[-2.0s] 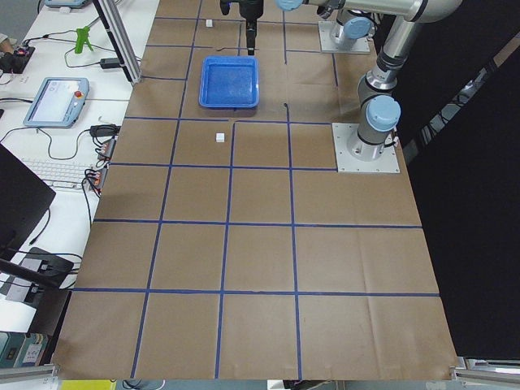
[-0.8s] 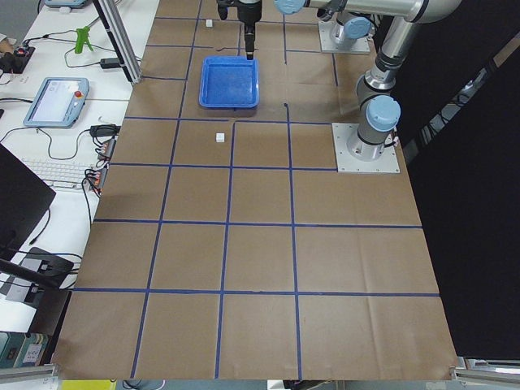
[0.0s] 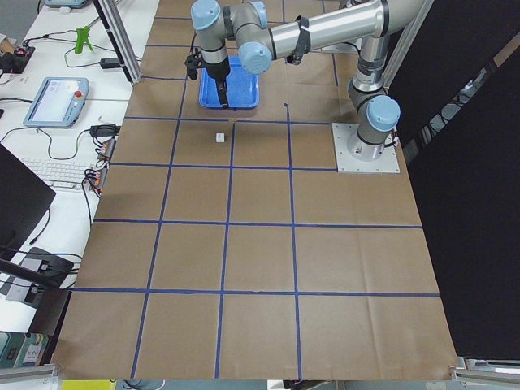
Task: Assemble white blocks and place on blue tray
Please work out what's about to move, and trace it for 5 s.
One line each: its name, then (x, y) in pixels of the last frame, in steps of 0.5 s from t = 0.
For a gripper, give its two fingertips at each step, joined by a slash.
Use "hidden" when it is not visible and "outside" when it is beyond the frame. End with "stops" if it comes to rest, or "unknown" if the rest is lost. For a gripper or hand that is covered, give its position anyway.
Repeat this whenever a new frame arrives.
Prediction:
small white block: (220, 137) (220, 137) (220, 137) (220, 137) (220, 137) (219, 122) (220, 106) (227, 93) (232, 84) stops
small white block: hidden hidden hidden (209, 23) (209, 23) (209, 23) (209, 23) (209, 23) (209, 22) (207, 20) (211, 12)
robot's left gripper: (226, 107)/(225, 90) (214, 129)/(217, 113) (214, 142)/(218, 126) (218, 144)/(221, 130) (221, 141)/(222, 135) (216, 128)/(219, 123) (217, 106)/(224, 104) (223, 90)/(230, 91) (230, 86)/(237, 87) stops
robot's right gripper: outside outside outside outside outside (212, 14)/(196, 13) (214, 23)/(199, 23) (215, 25)/(201, 25) (214, 26)/(202, 26) (210, 24)/(204, 24) (210, 10)/(204, 10)

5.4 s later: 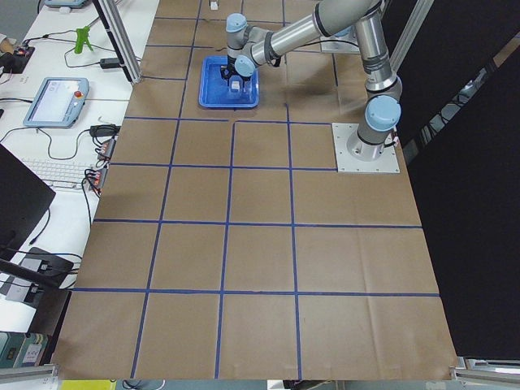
small white block: (214, 5) (219, 22) (223, 39) (226, 53) (228, 67) (230, 77) (231, 77) (233, 78) stops
robot's left gripper: (230, 86)/(242, 87) (226, 80)/(245, 81) (239, 71)/(259, 68) (251, 63)/(273, 57) (247, 66)/(266, 57) (245, 66)/(251, 52) (246, 66)/(245, 50) stops
robot's right gripper: (217, 10)/(210, 10) (226, 21)/(219, 22) (228, 41)/(221, 41) (228, 63)/(222, 62) (230, 79)/(224, 78) (233, 81)/(226, 80) (236, 82)/(230, 81) stops

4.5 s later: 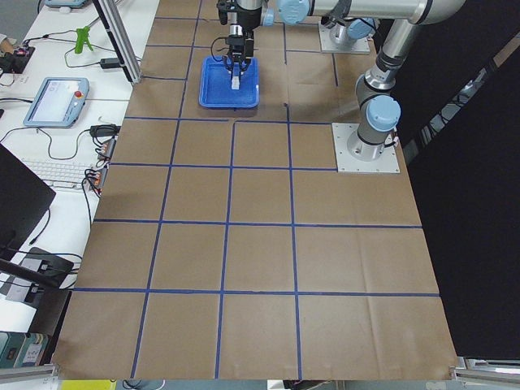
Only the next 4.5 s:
robot's right gripper: (238, 83)/(231, 83) (239, 84)/(232, 83) (239, 84)/(232, 83) (241, 84)/(230, 83) (241, 79)/(224, 77) (232, 64)/(216, 59) (227, 39)/(217, 31) (235, 13)/(232, 4) outside outside

